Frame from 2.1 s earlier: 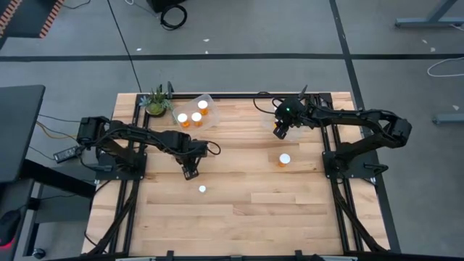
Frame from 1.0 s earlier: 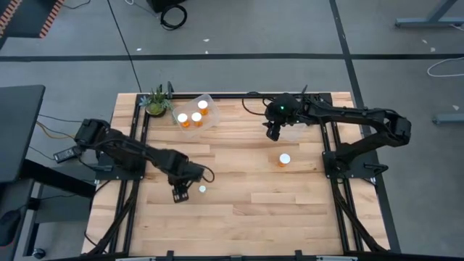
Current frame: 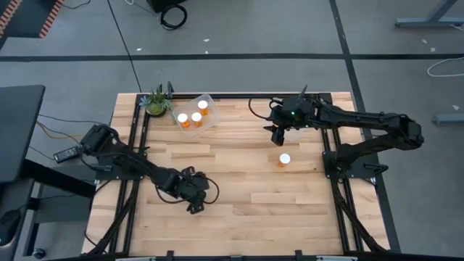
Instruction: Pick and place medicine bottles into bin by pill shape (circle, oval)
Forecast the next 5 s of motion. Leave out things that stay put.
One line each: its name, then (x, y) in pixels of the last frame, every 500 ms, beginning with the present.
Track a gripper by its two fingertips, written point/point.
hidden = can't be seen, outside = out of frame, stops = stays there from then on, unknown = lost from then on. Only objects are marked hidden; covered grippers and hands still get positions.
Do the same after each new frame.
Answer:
robot's left gripper: (202, 186)/(204, 196) (207, 187)/(208, 192) (229, 165)/(231, 171) (231, 154)/(233, 158) (225, 158)/(231, 169) (223, 159)/(229, 169) (221, 162)/(225, 168) (222, 159)/(224, 164) (233, 155)/(234, 160) (245, 144)/(246, 149) (248, 140)/(250, 145)
robot's right gripper: (264, 129)/(266, 121) (264, 129)/(266, 121) (270, 134)/(273, 126) (275, 131)/(277, 124) (272, 132)/(275, 125) (275, 135)/(277, 127) (279, 128)/(282, 120) (278, 127)/(280, 118) (270, 127)/(273, 119) (268, 136)/(268, 127) (267, 148)/(266, 139)

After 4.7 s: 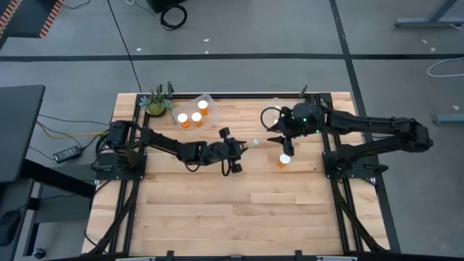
small pill bottle with white cap: (252, 144) (255, 143) (257, 141) (259, 140) (260, 141) (260, 141) (265, 138) (270, 134) hidden hidden hidden
robot's left gripper: (246, 142)/(248, 147) (250, 140)/(252, 145) (252, 139)/(254, 145) (255, 139)/(256, 145) (255, 139)/(257, 145) (255, 139)/(256, 145) (251, 134)/(254, 144) (243, 131)/(247, 142) stops
robot's right gripper: (267, 141)/(267, 132) (267, 149)/(266, 140) (267, 145)/(266, 135) (265, 147)/(264, 133) (260, 148)/(259, 137) (260, 146)/(259, 139) (262, 146)/(261, 139) (274, 126)/(276, 121) (286, 123)/(289, 119) (285, 128)/(289, 124) (284, 124)/(289, 117)

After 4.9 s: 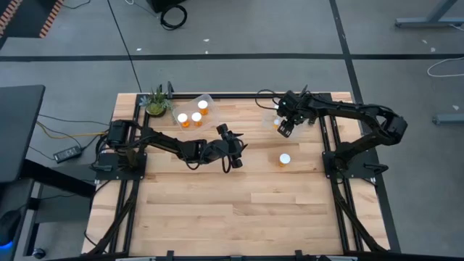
large orange pill bottle with white cap: (283, 160) (283, 160) hidden (283, 160) (283, 160) (283, 160) (283, 160) (283, 160) (280, 158) (271, 154) (249, 142)
robot's left gripper: (243, 134)/(247, 144) (245, 138)/(247, 147) (245, 140)/(248, 148) (238, 145)/(239, 153) (234, 149)/(235, 154) (233, 149)/(234, 154) (233, 149)/(234, 154) (233, 149)/(234, 154) (233, 149)/(234, 154) (219, 153)/(220, 157) (216, 162)/(216, 165)
robot's right gripper: (284, 126)/(289, 120) (275, 139)/(277, 130) (278, 164)/(277, 152) (281, 166)/(281, 152) (284, 164)/(284, 151) (282, 155)/(283, 140) (287, 165)/(287, 150) (289, 168)/(290, 153) (283, 166)/(284, 154) (274, 160)/(275, 150) (250, 147)/(251, 136)

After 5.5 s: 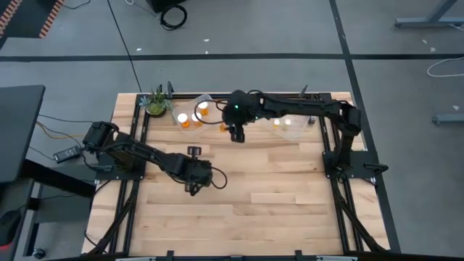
large orange pill bottle with white cap: (225, 126) (211, 113) (206, 109) (207, 112) (209, 114) stops
robot's left gripper: (201, 166)/(201, 168) (192, 162)/(192, 162) (188, 158)/(188, 158) (192, 154)/(192, 155) (193, 155)/(193, 155) (193, 156)/(193, 156) (193, 156)/(193, 156) (193, 155)/(193, 155) (190, 150)/(190, 150) (184, 142)/(184, 142) (178, 140)/(178, 140)
robot's right gripper: (226, 130)/(227, 119) (213, 117)/(213, 106) (205, 106)/(205, 95) (206, 112)/(207, 102) (209, 120)/(209, 112) (209, 120)/(210, 110) (208, 120)/(208, 109) (211, 117)/(211, 105) (218, 130)/(217, 119) (248, 137)/(248, 127) (267, 145)/(268, 136)

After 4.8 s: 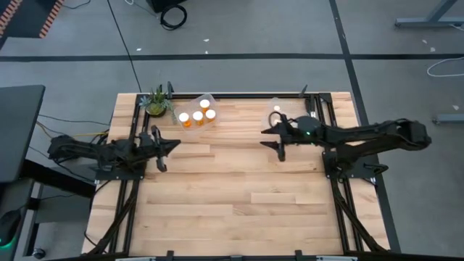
robot's right gripper: (260, 142)/(261, 133) (276, 146)/(277, 138) stops

